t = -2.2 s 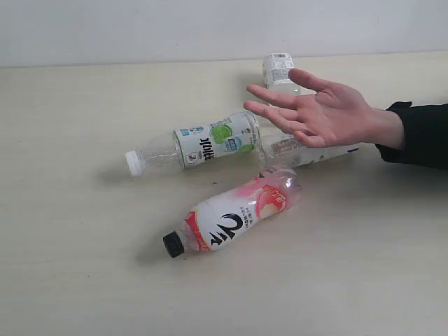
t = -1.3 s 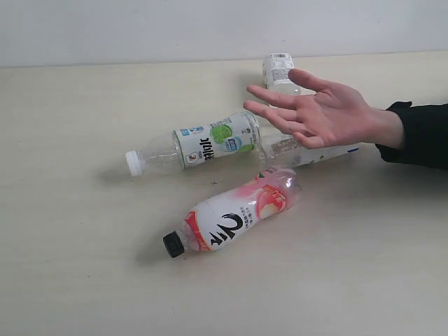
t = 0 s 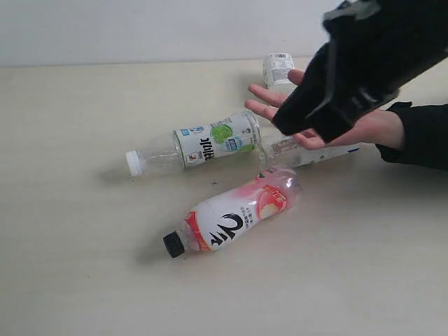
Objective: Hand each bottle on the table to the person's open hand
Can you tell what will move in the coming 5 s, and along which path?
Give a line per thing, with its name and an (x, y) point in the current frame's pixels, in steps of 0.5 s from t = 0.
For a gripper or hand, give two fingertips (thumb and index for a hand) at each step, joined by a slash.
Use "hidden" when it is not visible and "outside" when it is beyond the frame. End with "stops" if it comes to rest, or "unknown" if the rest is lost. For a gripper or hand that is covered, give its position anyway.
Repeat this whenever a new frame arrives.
pink-label bottle with black cap: (234, 213) (234, 213) (234, 213) (234, 213) (232, 212) (220, 205) (207, 199) (268, 120) (316, 109) (305, 118) (303, 115)
person's hand: (290, 74)/(249, 87) (290, 74)/(249, 87) (290, 74)/(249, 87) (290, 74)/(249, 88) (289, 74)/(247, 88) (288, 76)/(246, 90) (287, 77)/(245, 91) (286, 81)/(245, 94) (294, 82)/(248, 94) (296, 81)/(249, 96) (297, 77)/(247, 101)
robot's right gripper: (282, 122)/(284, 120) (245, 249)/(238, 202) (222, 256)/(207, 196) (234, 248)/(214, 188) (233, 257)/(213, 199) (235, 252)/(223, 207) (181, 233)/(190, 183) (241, 92)/(283, 69) (267, 102)/(312, 94) (266, 107)/(309, 102) (257, 106)/(316, 95)

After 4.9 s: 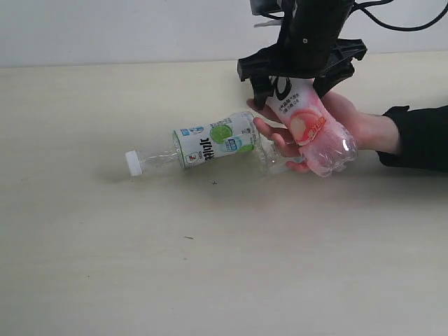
pink-label bottle with black cap: (304, 116) (301, 111) (335, 66) hidden hidden hidden hidden hidden hidden hidden hidden
person's hand: (297, 81)/(247, 102) (299, 64)/(249, 98) (342, 9)/(298, 26) outside outside outside outside (313, 2)/(264, 8) (299, 55)/(249, 73) (288, 105)/(233, 143) (286, 110)/(233, 141)
robot's right gripper: (259, 106)/(314, 96) (256, 85)/(316, 73) outside outside (386, 40)/(387, 40) (441, 79)/(442, 79) outside outside outside outside outside

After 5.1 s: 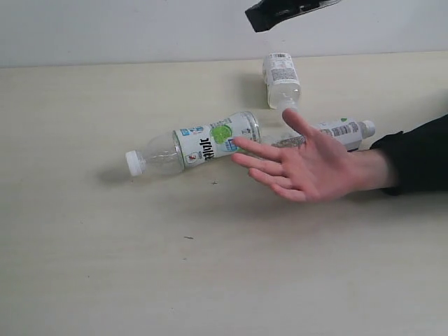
lime-label bottle with white cap: (197, 144) (197, 144) (197, 144) (197, 144) (197, 144) (211, 108) (242, 14) (298, 76) (329, 118) (324, 132) (324, 134)
person's hand: (286, 111)/(233, 141) (291, 107)/(236, 139) (297, 103)/(236, 143) (299, 101)/(236, 147) (299, 102)/(237, 147) (297, 102)/(237, 142) (293, 102)/(234, 131) (296, 92)/(240, 111) (299, 87)/(245, 100) (302, 90)/(248, 104) (302, 88)/(246, 107)
robot's right gripper: outside (299, 79)/(299, 77) (220, 137)/(211, 93) (210, 161)/(198, 117) (200, 168)/(187, 125) (197, 158)/(182, 123) (218, 36)/outside (271, 71)/(315, 57) (288, 119)/(330, 104) (279, 126)/(331, 109) (277, 123)/(336, 101)

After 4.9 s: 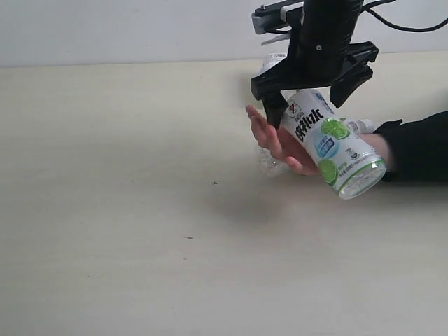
lime-label bottle with white cap: (324, 134) (323, 136) (350, 95) hidden hidden hidden hidden hidden hidden hidden hidden
person's hand: (302, 90)/(246, 107) (302, 83)/(246, 108) (321, 35)/(283, 65) outside outside outside outside outside outside (340, 14)/(292, 24) (283, 35)/(232, 61)
robot's right gripper: (274, 125)/(333, 105) (284, 96)/(345, 72) (327, 46)/(329, 45) (382, 110)/(384, 108) (395, 82)/(397, 81) (397, 72)/(399, 72) (399, 62)/(401, 62) (400, 58)/(403, 57) (402, 52)/(404, 51) (402, 50)/(405, 50) (410, 28)/(412, 28)

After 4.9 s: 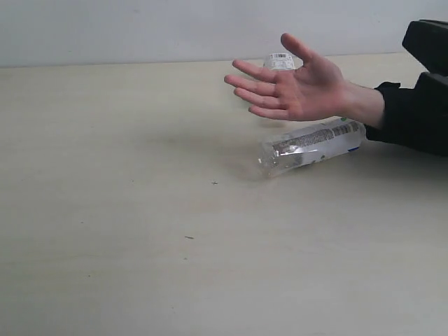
clear bottle with white and blue label: (315, 145) (318, 148) (319, 149) (319, 149) (319, 149) (319, 149) (326, 143) (347, 99) (336, 88) (317, 88) (298, 88)
person's hand: (283, 36)/(233, 62) (281, 30)/(231, 54) (285, 23)/(234, 45) (287, 21)/(236, 41) (287, 20)/(237, 40) (288, 20)/(238, 39) (289, 19)/(239, 37) (284, 30)/(237, 49) (284, 39)/(238, 57) (285, 47)/(241, 63) (287, 54)/(243, 69)
robot's right gripper: (408, 33)/(410, 33) outside (356, 93)/(369, 65) (336, 161)/(334, 113) (329, 166)/(320, 120) (315, 175)/(303, 127) (309, 173)/(302, 137) (308, 78)/(349, 59) (293, 61)/(339, 54) (251, 57)/(291, 54) (265, 66)/(304, 60)

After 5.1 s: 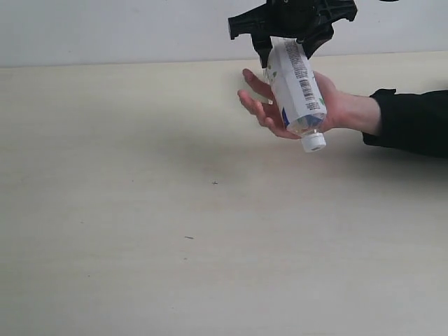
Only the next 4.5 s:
clear bottle with white and blue label: (294, 87) (292, 92) (290, 93) (286, 92) (281, 84) (288, 59) (346, 1) hidden hidden hidden
person's hand: (287, 56)/(244, 71) (287, 59)/(243, 75) (287, 61)/(243, 77) (287, 61)/(243, 75) (287, 53)/(241, 72) (301, 31)/(254, 55) (357, 0)/(311, 7) outside outside outside
robot's right gripper: (265, 65)/(304, 59) (264, 71)/(302, 65) (258, 75)/(313, 62) (257, 75)/(316, 60) (258, 56)/(320, 41) (264, 28)/(279, 26) (300, 58)/(301, 57) (372, 143)/(374, 142) outside outside

